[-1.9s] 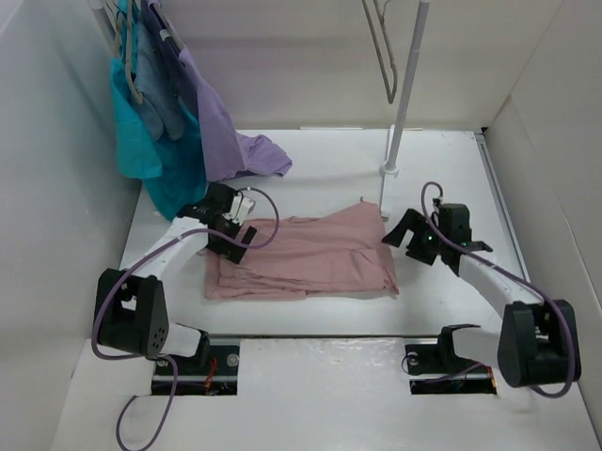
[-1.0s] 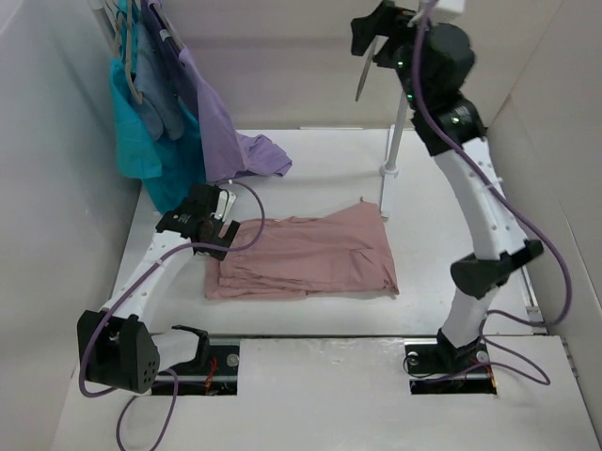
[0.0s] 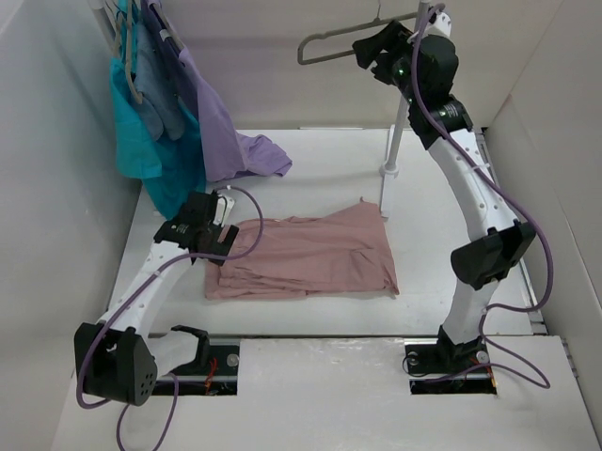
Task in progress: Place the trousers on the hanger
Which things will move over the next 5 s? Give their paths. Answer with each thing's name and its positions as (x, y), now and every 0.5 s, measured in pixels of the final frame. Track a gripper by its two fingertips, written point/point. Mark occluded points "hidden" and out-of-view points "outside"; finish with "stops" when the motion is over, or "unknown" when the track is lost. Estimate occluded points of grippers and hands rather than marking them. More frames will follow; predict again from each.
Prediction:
grey hanger: (370, 36) (370, 37) (368, 34) (352, 31) (339, 49) (327, 124) (345, 223) (350, 244) stops
robot's left gripper: (183, 240)/(216, 255) (183, 245)/(216, 260) (184, 250)/(216, 265) (181, 249)/(213, 265) (187, 204)/(221, 225) (226, 185)/(256, 209) (292, 215)/(313, 228) (322, 246)/(336, 249) (325, 247)/(329, 248) (321, 238)/(322, 238) (321, 227)/(322, 227)
robot's right gripper: (356, 43)/(376, 54) (344, 35)/(364, 47) (337, 30)/(347, 40) (328, 41)/(330, 43) (320, 75)/(321, 75) (314, 170)/(316, 170) (334, 259)/(337, 259) (339, 276)/(341, 276) (337, 278)/(340, 278) (338, 278)/(340, 278) (329, 253)/(352, 253)

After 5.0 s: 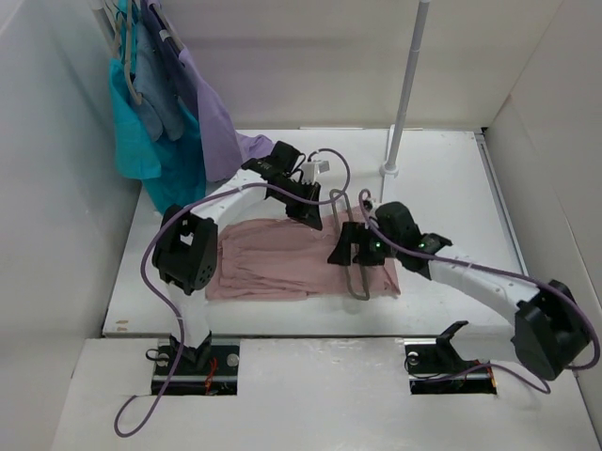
pink trousers: (307, 256) (307, 256) (307, 256) (304, 257) (292, 260) (289, 259) (301, 260) (301, 261) (298, 263) (300, 264) (317, 260)
grey hanger: (349, 245) (346, 241) (344, 241) (340, 242) (334, 246) (331, 244) (339, 244) (339, 244) (338, 248) (346, 250) (362, 254)
robot's left gripper: (321, 228)/(322, 228) (317, 225)/(318, 226) (316, 226)/(317, 227) (313, 227)/(314, 228) (308, 233)/(310, 233) (306, 230)/(307, 231) (307, 234)/(308, 234) (307, 234)/(308, 235) (314, 231)/(315, 232) (357, 228)/(358, 229) (368, 233)/(369, 234)
robot's right gripper: (329, 259)/(351, 259) (373, 237)/(397, 248) (384, 253)/(384, 253) (353, 243)/(353, 243) (334, 257)/(334, 257) (328, 255)/(331, 255) (347, 225)/(364, 222) (340, 221)/(340, 221) (332, 241)/(332, 241) (330, 243)/(330, 243) (351, 241)/(364, 243)

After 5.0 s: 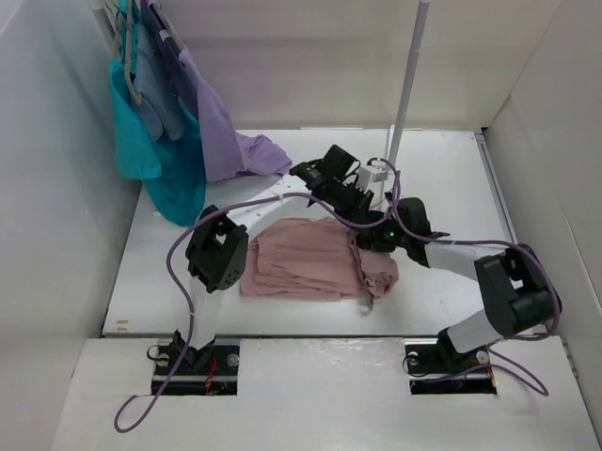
grey hanger: (362, 254) (367, 254) (366, 254) (363, 253) (361, 252) (361, 252) (361, 252) (365, 248) (368, 243) stops
robot's left gripper: (368, 233)/(369, 234) (372, 230)/(373, 231) (373, 230)/(373, 231) (373, 232)/(374, 233) (375, 232)/(376, 232) (374, 230)/(375, 231) (373, 230)/(374, 230) (362, 223)/(376, 234) (340, 223)/(355, 237) (349, 240)/(366, 246) (356, 236)/(365, 239)
robot's right gripper: (351, 241)/(364, 243) (373, 224)/(392, 228) (381, 264)/(381, 264) (356, 265)/(356, 265) (352, 262)/(352, 262) (362, 253)/(369, 255) (355, 254)/(362, 256) (361, 246)/(362, 247) stops

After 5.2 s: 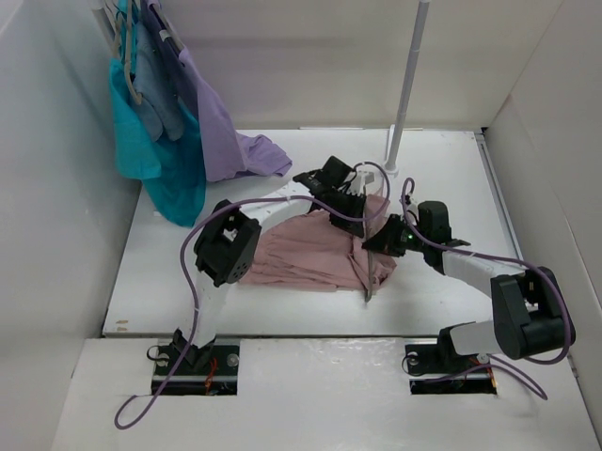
pink trousers: (319, 251) (312, 250) (308, 248) (314, 243) (320, 237) (333, 239) (344, 246) (336, 260) (340, 266) (361, 272) (361, 269)
grey hanger: (369, 241) (371, 240) (372, 237) (372, 231) (371, 225) (371, 220) (368, 217) (352, 227) (349, 231) (357, 230) (357, 229)
robot's left gripper: (361, 235)/(364, 236) (351, 238)/(352, 239) (335, 229)/(336, 230) (327, 210)/(328, 210) (276, 228)/(277, 229) (263, 242)/(273, 250) (280, 168)/(296, 197) (336, 176)/(336, 214) (330, 201)/(329, 204) stops
robot's right gripper: (363, 245)/(363, 246) (371, 242)/(372, 243) (367, 243)/(368, 244) (365, 240)/(366, 240) (378, 228)/(379, 228) (384, 216)/(385, 216) (374, 218)/(375, 218) (357, 228)/(358, 227) (354, 223)/(355, 222) (348, 222)/(357, 215) (350, 200)/(364, 192)

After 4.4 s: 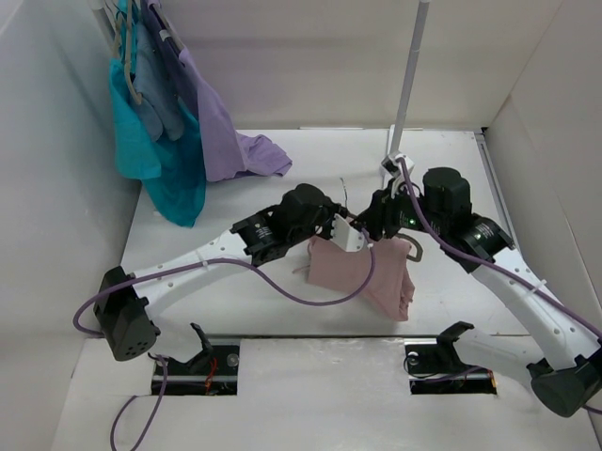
pink trousers: (361, 272) (361, 270) (360, 267) (360, 265) (360, 264) (358, 267) (356, 210) (355, 130) (363, 71) (371, 57) (373, 72)
grey hanger: (357, 230) (357, 229) (357, 228) (357, 227) (356, 227) (354, 228) (358, 169) (368, 86) (391, 32) (404, 22) (403, 32)
robot's left gripper: (329, 199)/(329, 202) (328, 197)/(327, 201) (327, 200)/(327, 203) (327, 201)/(326, 204) (325, 201)/(325, 205) (323, 200)/(322, 204) (321, 172)/(325, 210) (259, 157)/(292, 187) (246, 183)/(277, 210) (242, 187)/(274, 213) (241, 187)/(273, 213)
robot's right gripper: (348, 223)/(357, 216) (350, 201)/(364, 192) (334, 180)/(344, 175) (336, 179)/(336, 178) (361, 205)/(379, 193) (362, 231)/(372, 222) (369, 218)/(369, 218) (372, 108)/(373, 108) (393, 44)/(394, 44) (398, 34)/(399, 34) (382, 45)/(419, 43)

